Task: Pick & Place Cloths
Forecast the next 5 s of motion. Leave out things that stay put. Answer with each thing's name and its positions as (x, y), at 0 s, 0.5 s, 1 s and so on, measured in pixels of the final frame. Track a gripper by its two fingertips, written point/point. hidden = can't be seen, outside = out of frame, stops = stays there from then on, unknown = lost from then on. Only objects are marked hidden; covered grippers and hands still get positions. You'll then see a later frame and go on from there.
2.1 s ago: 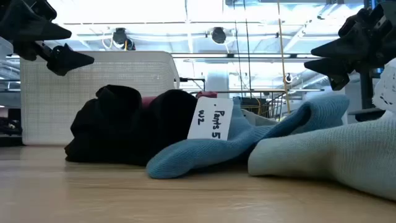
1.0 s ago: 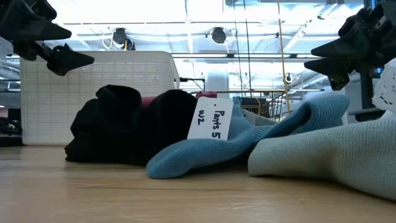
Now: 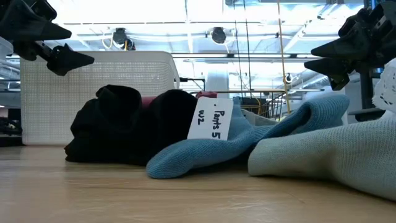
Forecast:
robot's left gripper: (101, 52)/(80, 27) (101, 52)/(80, 27) (101, 52)/(80, 27) (102, 46)/(81, 19) outside outside outside outside outside (168, 31)/outside (168, 32)/outside
robot's right gripper: (316, 62)/(310, 71) (316, 61)/(309, 70) (314, 47)/(308, 61) (313, 10)/(308, 24) (310, 18)/(308, 29) (310, 18)/(308, 30) (310, 19)/(308, 31) (308, 22)/(307, 33) stops

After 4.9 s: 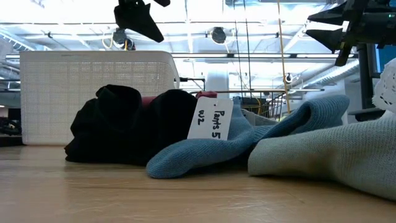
maroon cloth: (174, 118) (174, 118) (174, 118) (174, 118) (173, 120) (176, 108) (189, 54) (201, 22) (212, 8) (223, 4) (207, 12)
robot's left gripper: (169, 32)/outside (168, 35)/(183, 4) (173, 77)/(187, 62) (175, 90)/(173, 89) (174, 107)/(171, 109) (182, 82)/(182, 81) outside outside outside outside outside
robot's right gripper: (308, 23)/(307, 34) (308, 23)/(307, 34) (308, 23)/(307, 34) (308, 23)/(307, 35) (308, 23)/(306, 35) (308, 23)/(306, 35) (315, 5)/(309, 19) outside outside outside outside

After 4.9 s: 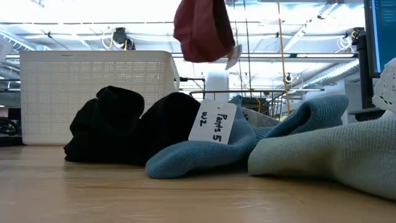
maroon cloth: (203, 12) (222, 12) (235, 11) (251, 9) (243, 24) (239, 53) (237, 92) (238, 112) (238, 120) hidden hidden
robot's right gripper: outside outside outside outside outside (220, 29)/(220, 29) (221, 71)/(221, 71) (223, 102)/(223, 102) (226, 114)/(226, 114) (225, 116)/(227, 115) (230, 104)/(234, 105)

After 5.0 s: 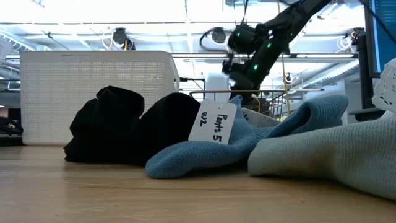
black pants with tag: (138, 129) (138, 129) (138, 129) (138, 129) (138, 129) (138, 129) (138, 129) (137, 132) (138, 117) (172, 40) hidden
robot's left gripper: outside outside outside outside (137, 32)/(135, 27) (148, 63)/(147, 58) (145, 70)/(142, 67) (140, 121)/(137, 126) (136, 107)/(136, 106) outside outside
robot's right gripper: (230, 104)/(234, 105) (236, 55)/(238, 61) (258, 2)/(256, 6) outside outside outside (290, 0)/(290, 0) (291, 1)/(291, 1) (291, 1)/(291, 1) (290, 0)/(290, 0) outside

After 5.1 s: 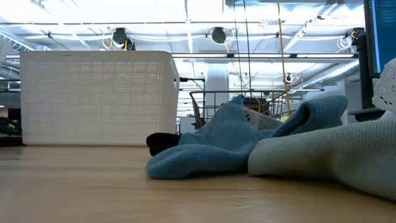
black pants with tag: hidden hidden (235, 0) (235, 0) (234, 1) (228, 2) (221, 4) (227, 10) (238, 20) (233, 42) (228, 64)
robot's left gripper: outside outside outside outside outside outside outside outside (156, 6)/outside (154, 10)/outside (155, 10)/outside
robot's right gripper: outside outside outside outside outside outside outside outside outside outside (219, 16)/(219, 16)

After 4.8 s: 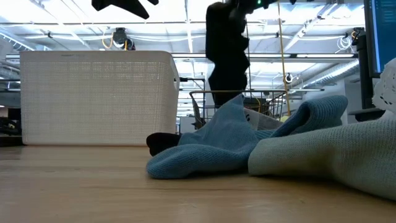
black pants with tag: (227, 56) (229, 76) (228, 95) (228, 113) (231, 120) stops
robot's left gripper: (155, 10)/outside (155, 10)/outside (156, 9)/outside (157, 8)/outside (157, 8)/outside (157, 8)/outside (158, 8)/outside (159, 6)/outside (163, 2)/outside outside outside
robot's right gripper: (219, 9)/(219, 9) (222, 34)/(222, 34) (225, 71)/(225, 71) (230, 100)/(230, 100) (235, 109)/(235, 108) (234, 110)/(234, 106) (235, 94)/(235, 89) (247, 54)/(244, 52) (293, 40)/(275, 40) (305, 72)/(283, 67) (300, 104)/(277, 97)

